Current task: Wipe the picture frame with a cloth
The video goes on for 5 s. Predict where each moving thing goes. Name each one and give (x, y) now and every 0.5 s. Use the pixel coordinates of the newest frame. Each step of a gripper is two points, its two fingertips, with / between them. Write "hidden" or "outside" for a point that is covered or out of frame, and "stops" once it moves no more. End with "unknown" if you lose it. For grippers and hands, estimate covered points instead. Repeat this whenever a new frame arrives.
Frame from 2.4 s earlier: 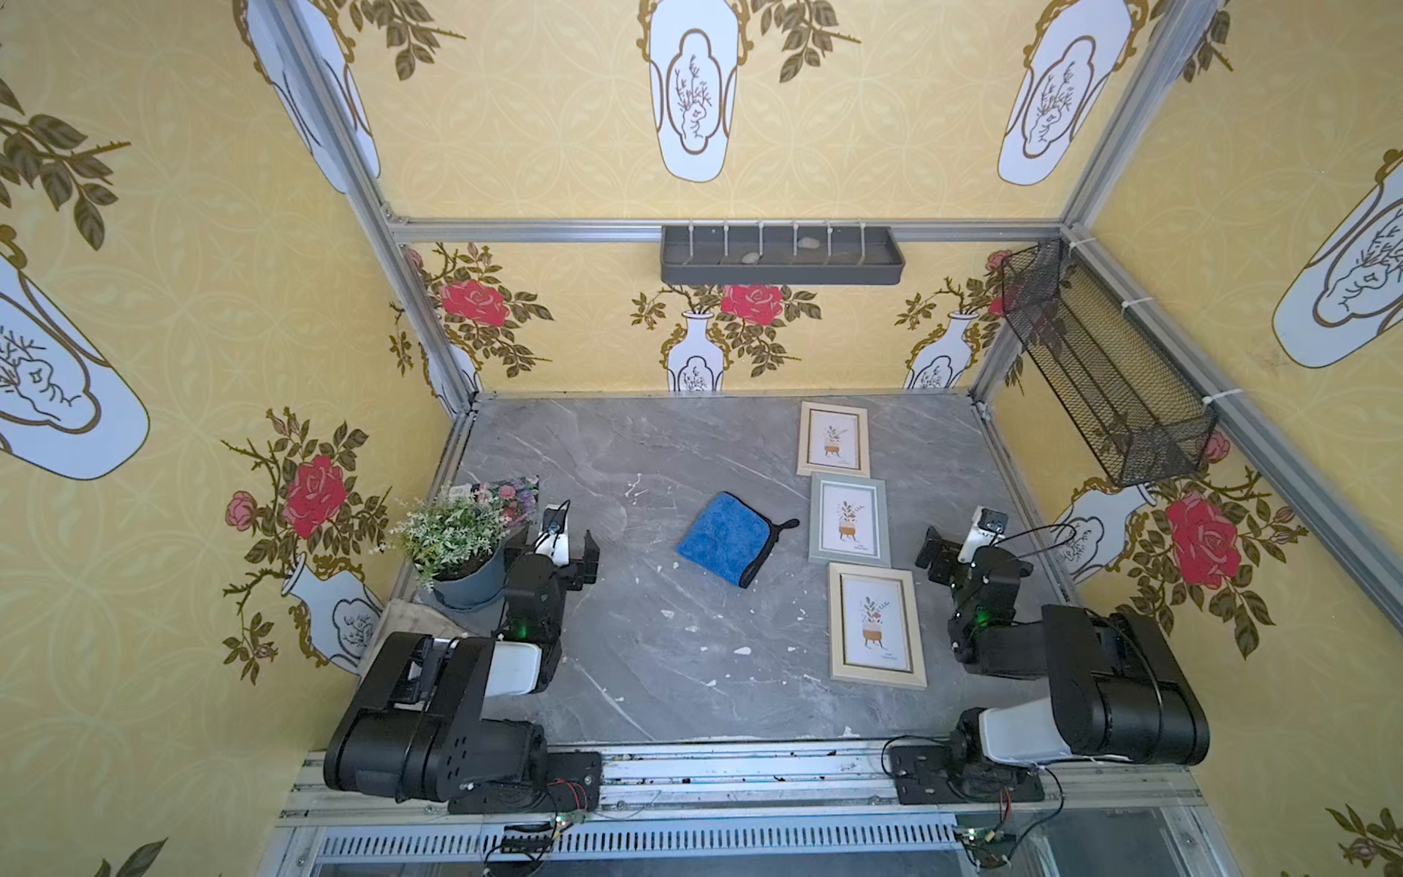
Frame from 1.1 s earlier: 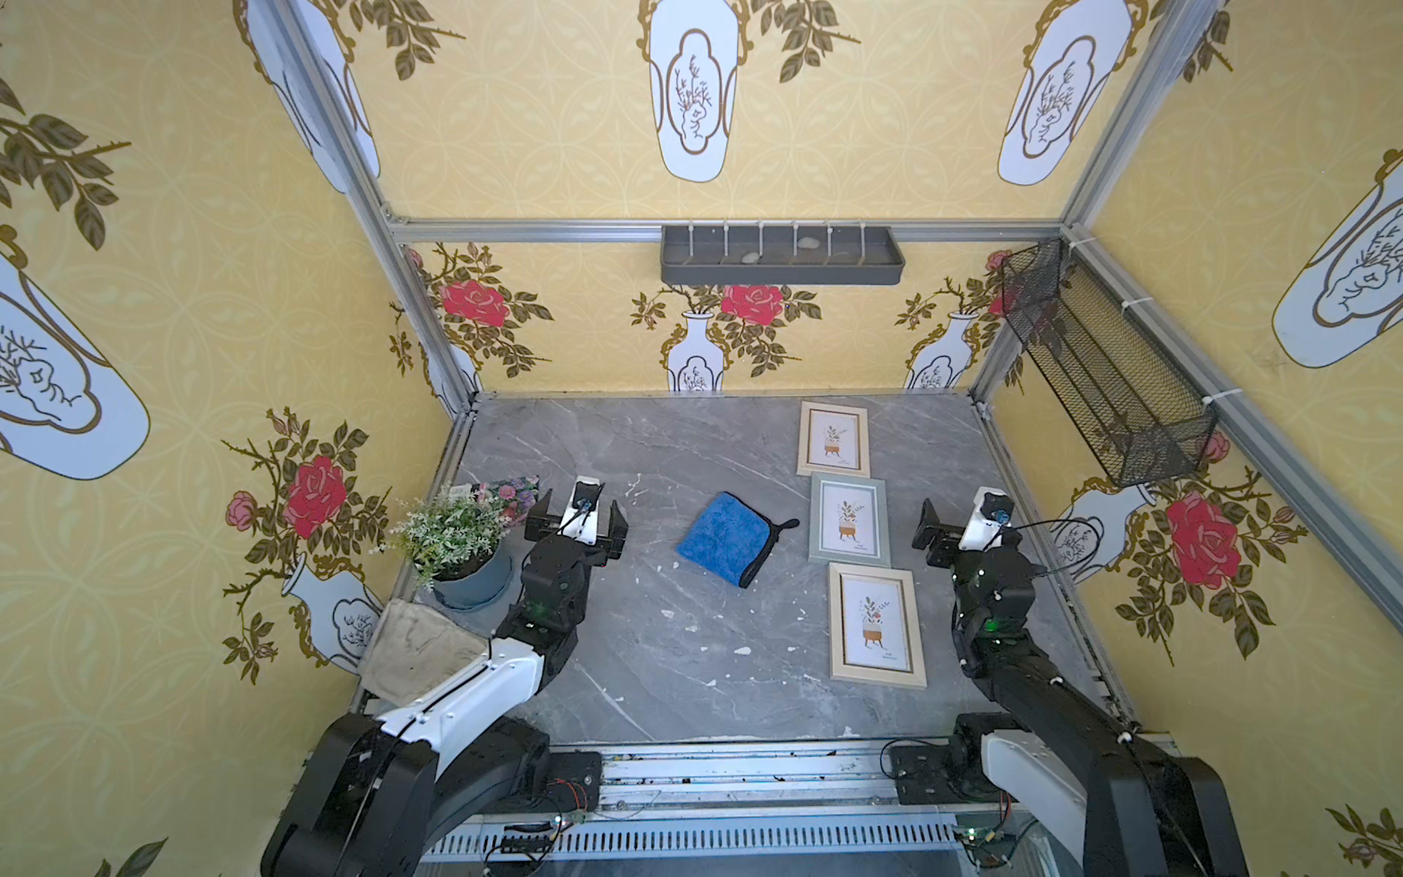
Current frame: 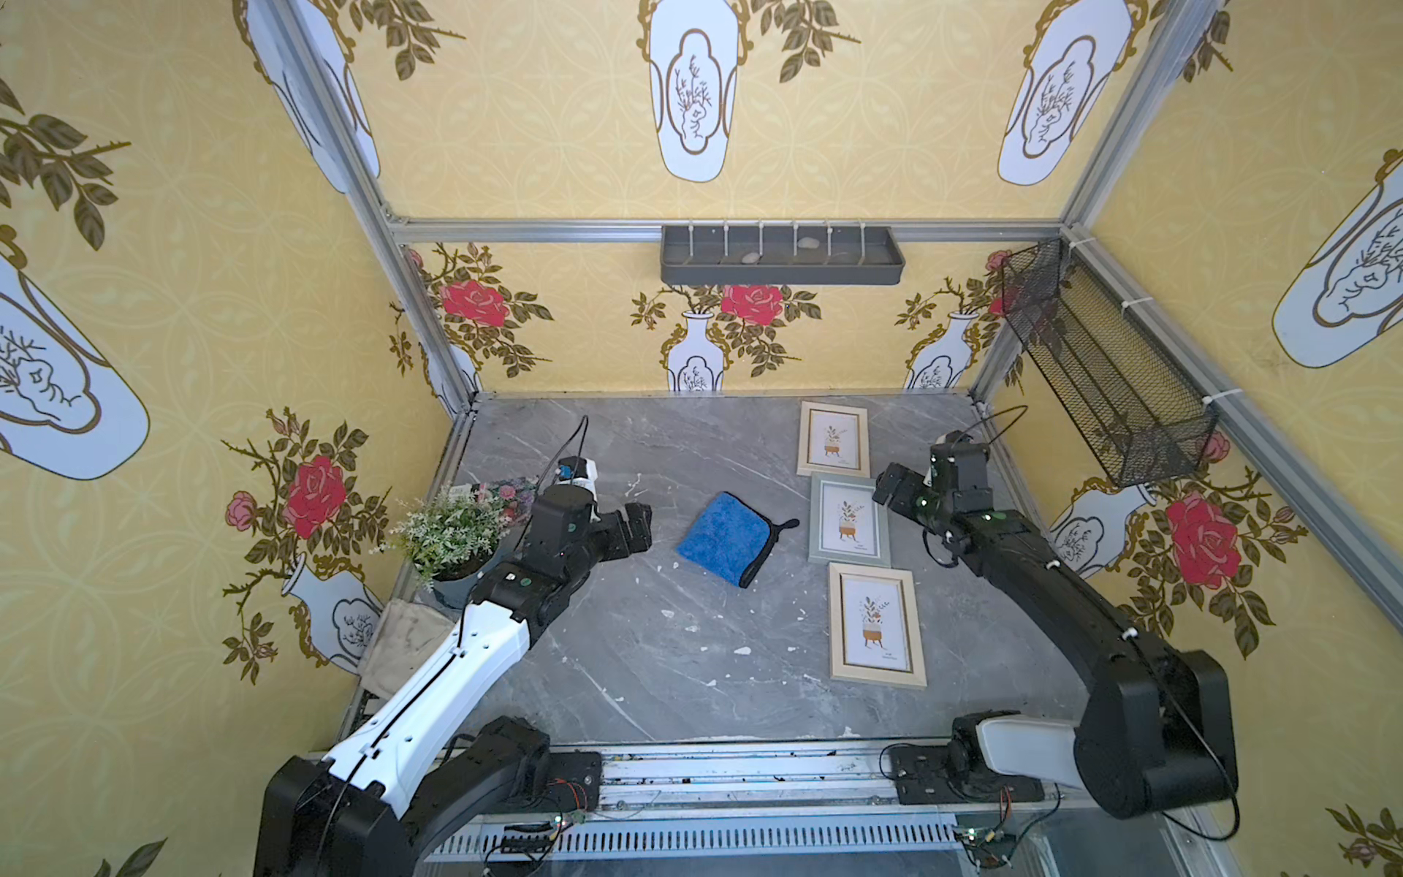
small light wooden picture frame: (833, 441) (833, 441) (833, 441) (821, 442) (785, 448) (766, 452) (762, 450) (749, 447) (734, 443) (699, 471) (688, 487)
blue cloth: (730, 537) (730, 537) (730, 537) (730, 537) (730, 537) (730, 537) (730, 537) (730, 537) (730, 537) (730, 548) (732, 566)
robot's left gripper: (595, 518)/(648, 508) (634, 503)/(684, 498) (643, 509)/(691, 506) (640, 511)/(688, 506) (620, 512)/(662, 501) (672, 476)/(709, 467) (706, 462)/(737, 453) (687, 472)/(712, 463) (698, 466)/(717, 459) (665, 507)/(685, 501) (644, 529)/(669, 521)
robot's right gripper: (883, 479)/(928, 501) (835, 451)/(876, 470) (796, 445)/(834, 458) (770, 442)/(805, 450) (722, 459)/(757, 465) (785, 442)/(820, 456) (784, 447)/(816, 460) (744, 451)/(775, 459) (732, 453)/(763, 460) (697, 482)/(729, 485) (708, 511)/(750, 512)

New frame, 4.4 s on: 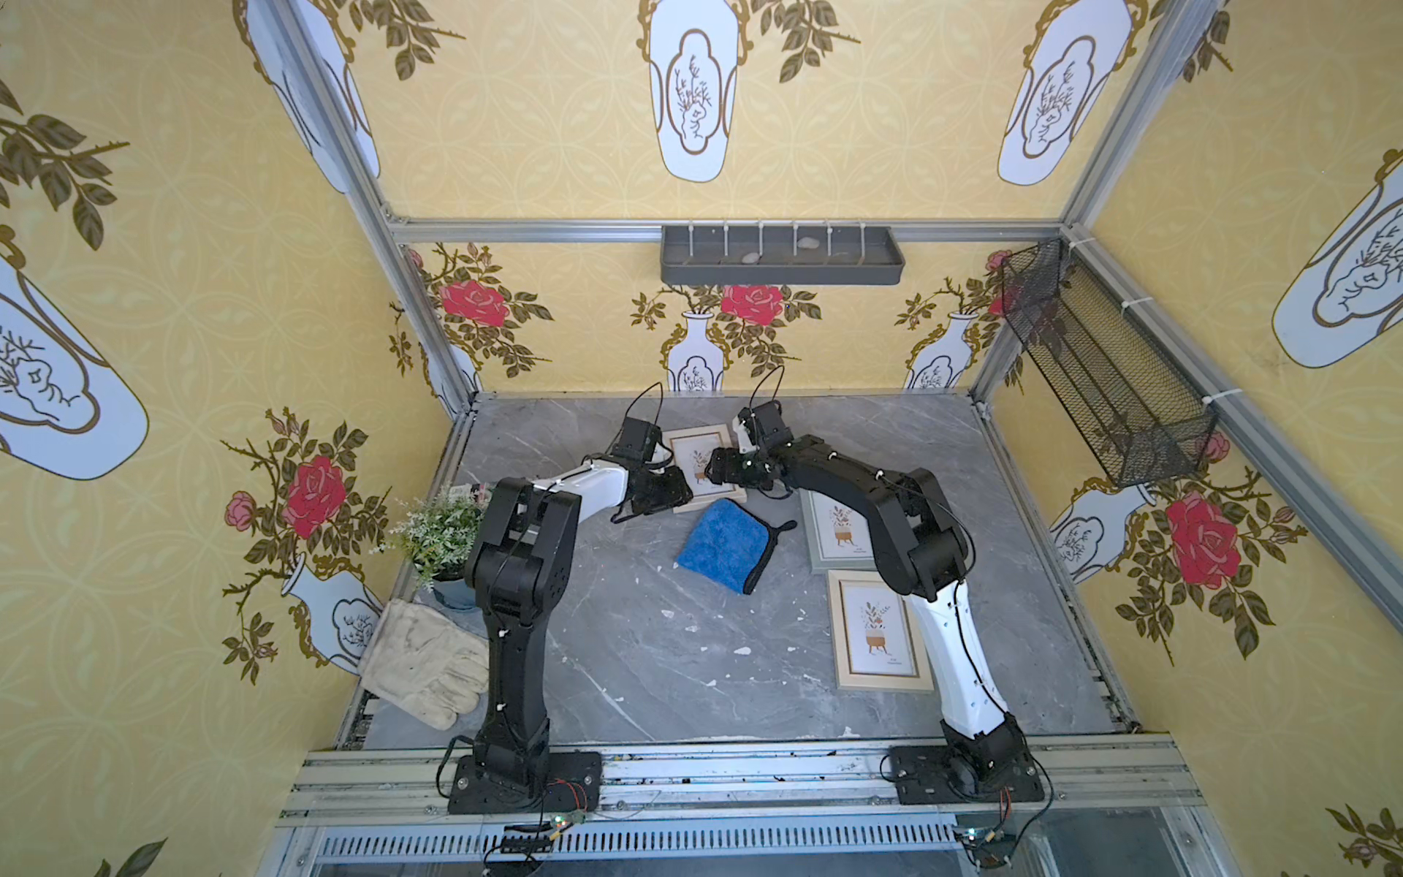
small light wooden picture frame: (701, 467) (688, 487) (686, 489) (686, 489) (693, 487) (699, 500) (705, 511) stops
blue cloth: (730, 544) (732, 566) (732, 568) (734, 568) (754, 561) (752, 511) (738, 516) (730, 517) (731, 510) (732, 503) (717, 489)
robot's left gripper: (674, 499)/(694, 492) (647, 528)/(671, 521) (647, 500)/(674, 491) (653, 499)/(677, 492) (657, 505)/(676, 501) (666, 534)/(682, 532) (665, 549)/(678, 548) stops
robot's right gripper: (706, 472)/(738, 477) (698, 512)/(738, 514) (689, 556)/(733, 547) (705, 569)/(745, 558) (741, 556)/(750, 554) (745, 501)/(753, 501) (723, 512)/(730, 511) (726, 493)/(733, 492) (721, 539)/(730, 538) (726, 499)/(733, 499) (704, 483)/(711, 482)

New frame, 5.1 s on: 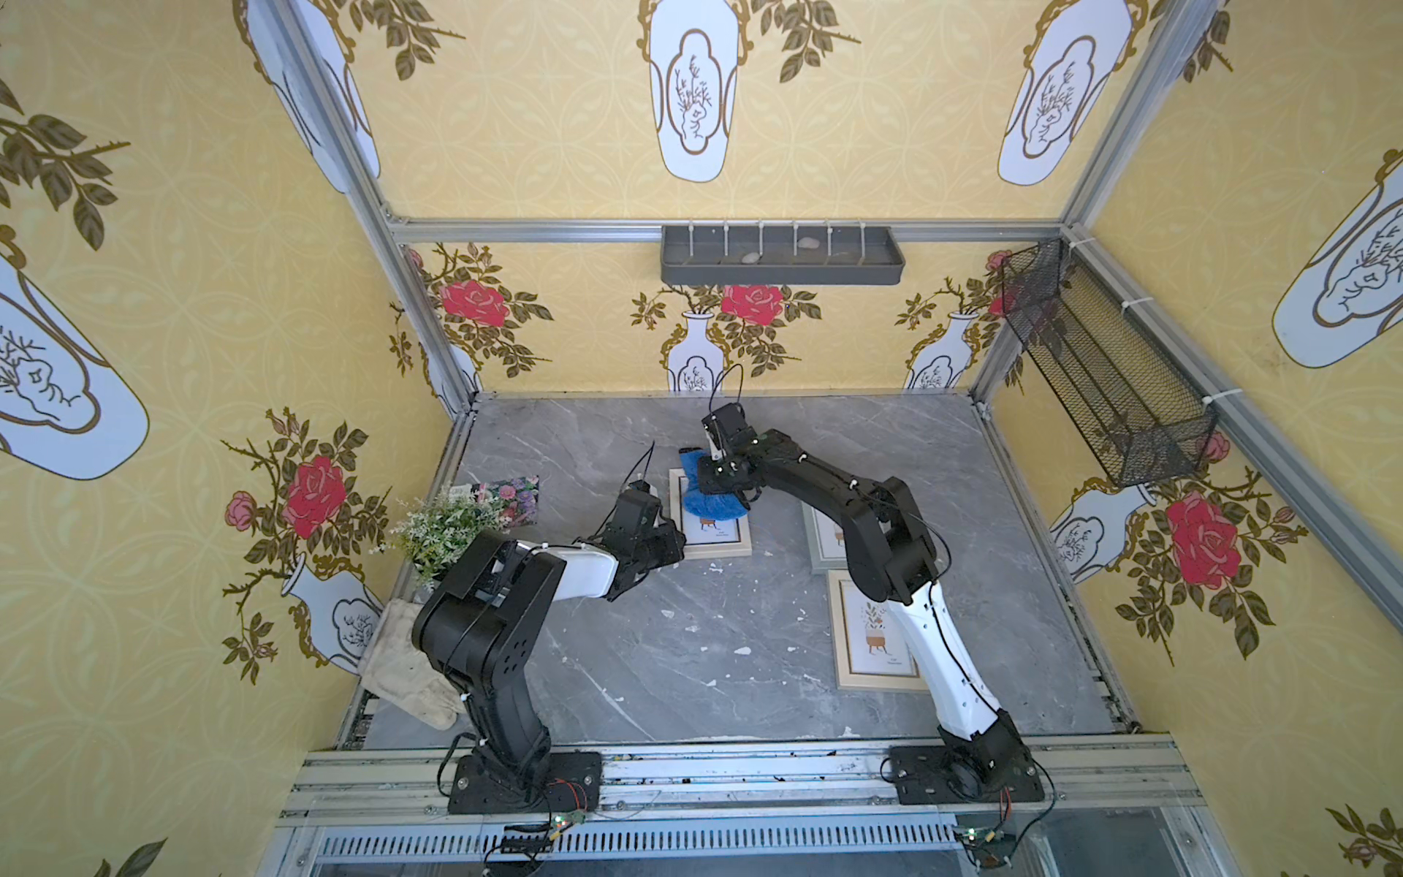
robot's right gripper: (707, 483)/(714, 482) (696, 476)/(703, 476) (711, 473)/(719, 473) (720, 468)/(727, 468) (699, 455)/(706, 454) (725, 461)/(731, 461) (704, 471)/(710, 471) stops

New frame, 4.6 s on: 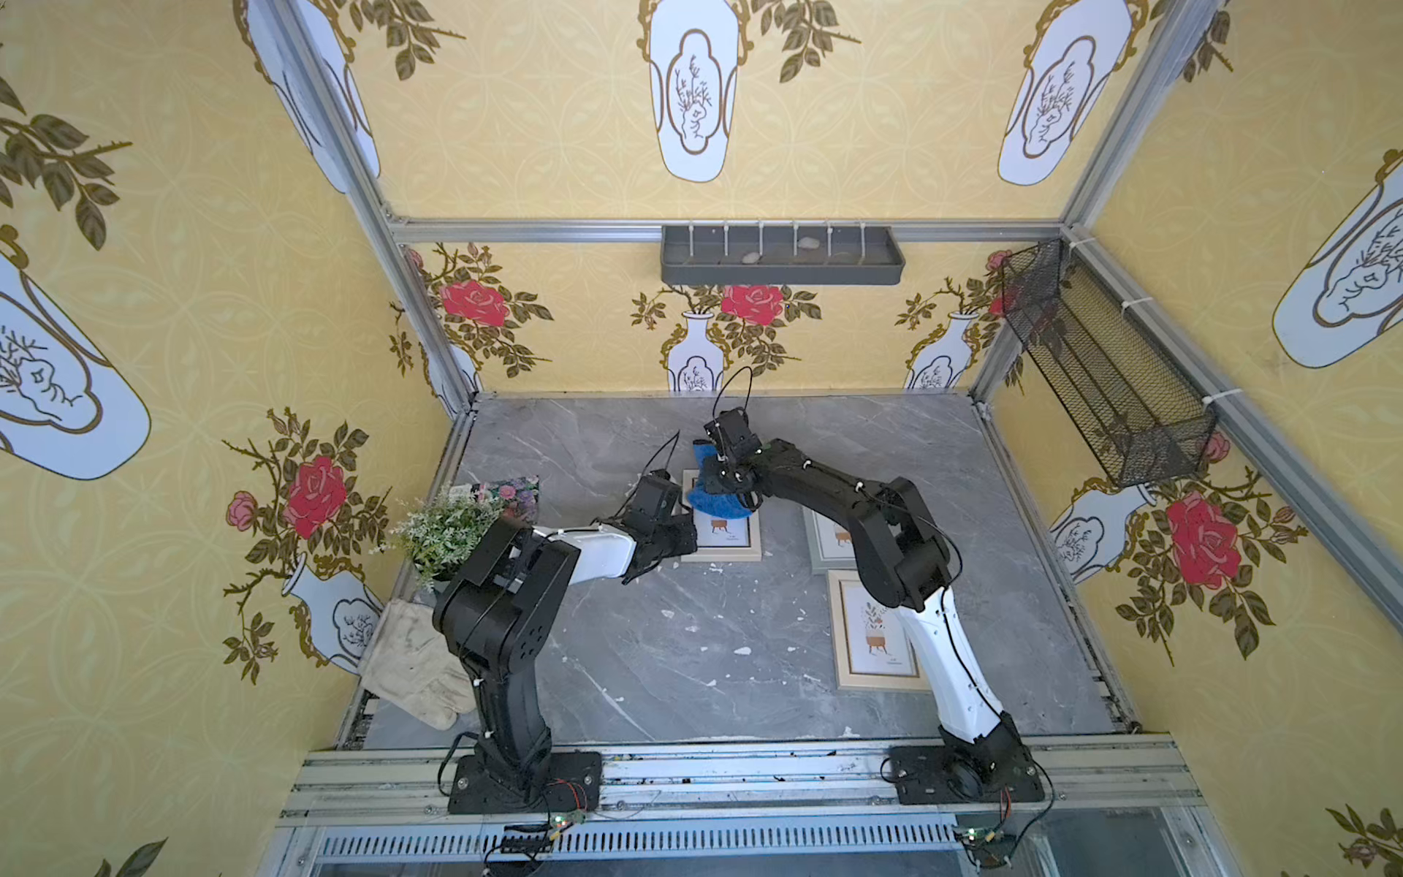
robot's right gripper: (712, 476)/(718, 476) (702, 478)/(706, 478) (727, 472)/(732, 472) (735, 479)/(738, 479) (709, 494)/(712, 493) (725, 508)/(730, 507) (724, 522)/(729, 521) (732, 490)/(735, 490) (724, 526)/(728, 525) (705, 492)/(709, 492) (718, 483)/(721, 483)

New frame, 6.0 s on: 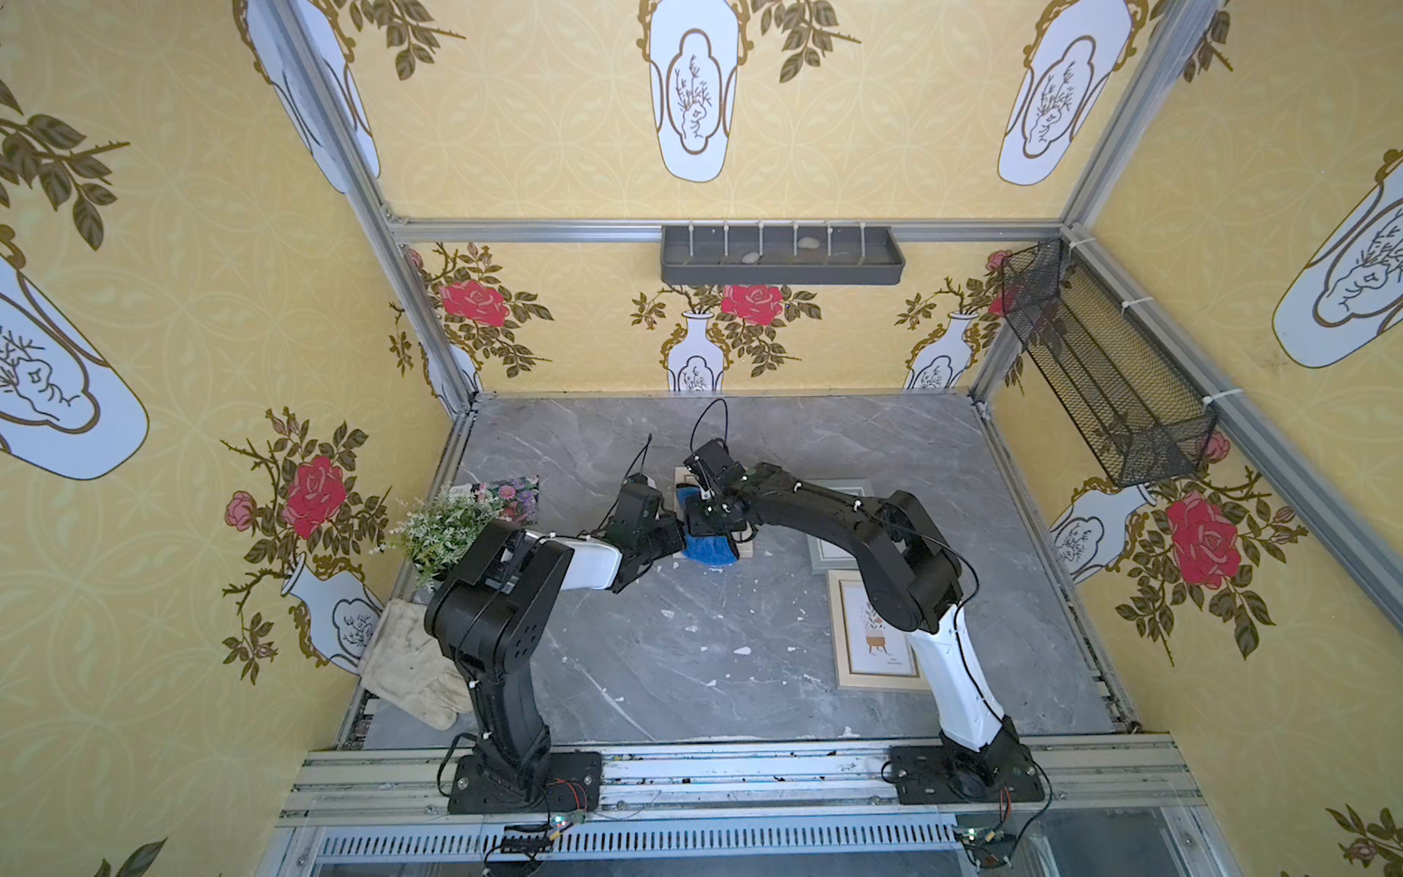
blue cloth: (708, 528) (710, 535) (730, 538) (724, 542) (708, 547) (713, 545) (760, 525) (766, 521) (722, 495) (738, 470) (732, 488)
robot's right gripper: (696, 524)/(699, 524) (706, 530)/(709, 530) (717, 534)/(720, 534) (730, 534)/(733, 535) (722, 539)/(724, 540) (704, 542)/(707, 542) (740, 513)/(743, 513) (754, 522)/(756, 522) (713, 490)/(716, 490) (760, 462)/(763, 462) (717, 482)/(720, 482)

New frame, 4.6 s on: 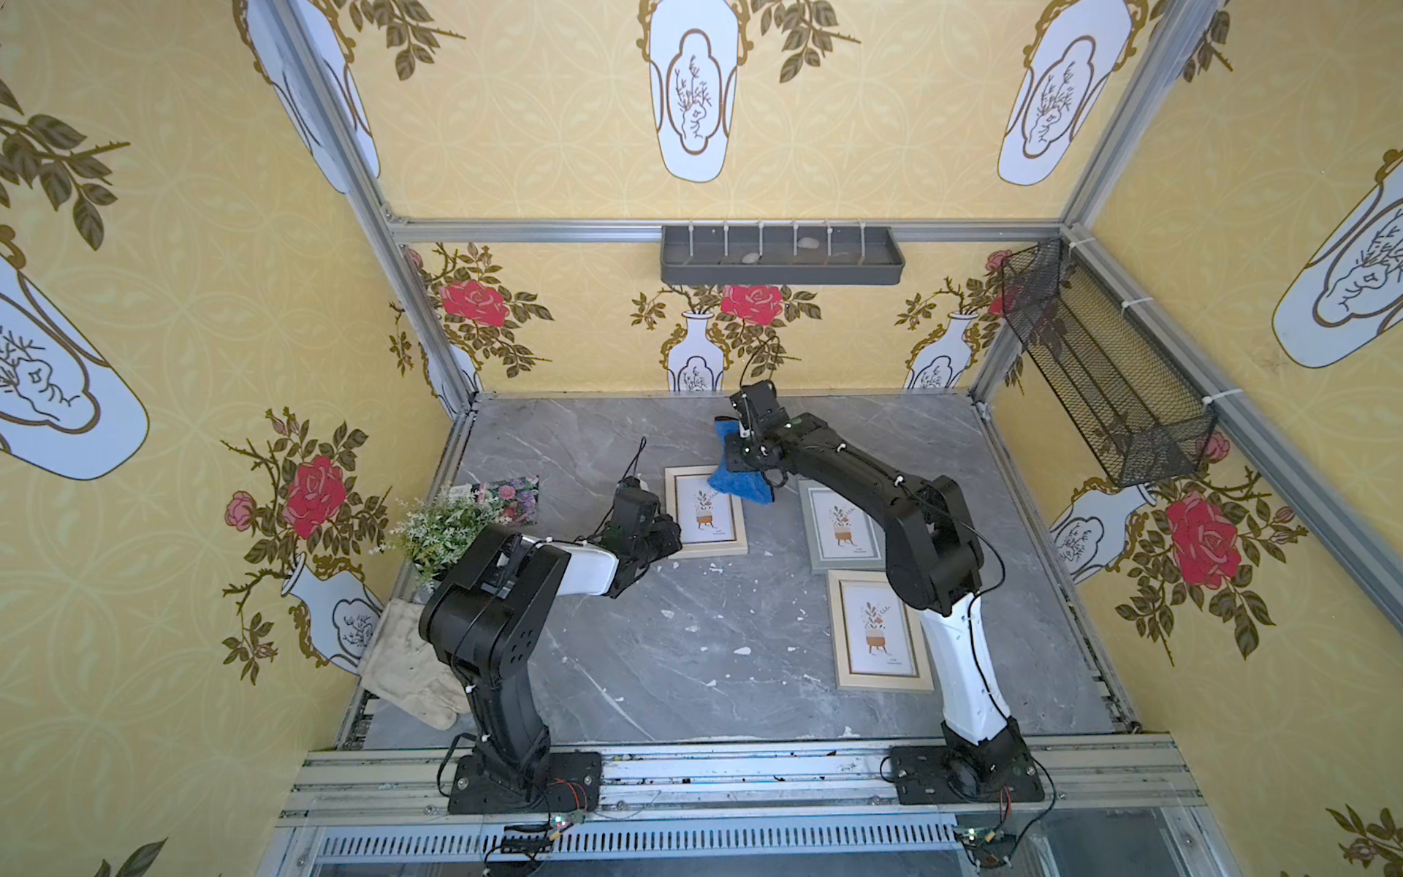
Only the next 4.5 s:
blue cloth: (741, 465) (730, 493) (728, 487) (737, 548) (746, 518) (746, 512) (748, 517) (715, 531) (724, 528) (736, 507)
robot's right gripper: (738, 455)/(741, 455) (728, 485)/(731, 484) (723, 475)/(726, 475) (730, 540)/(732, 540) (735, 486)/(738, 486) (748, 533)/(750, 533) (721, 503)/(723, 503) (739, 522)/(741, 522) (725, 520)/(727, 520) (709, 501)/(711, 501)

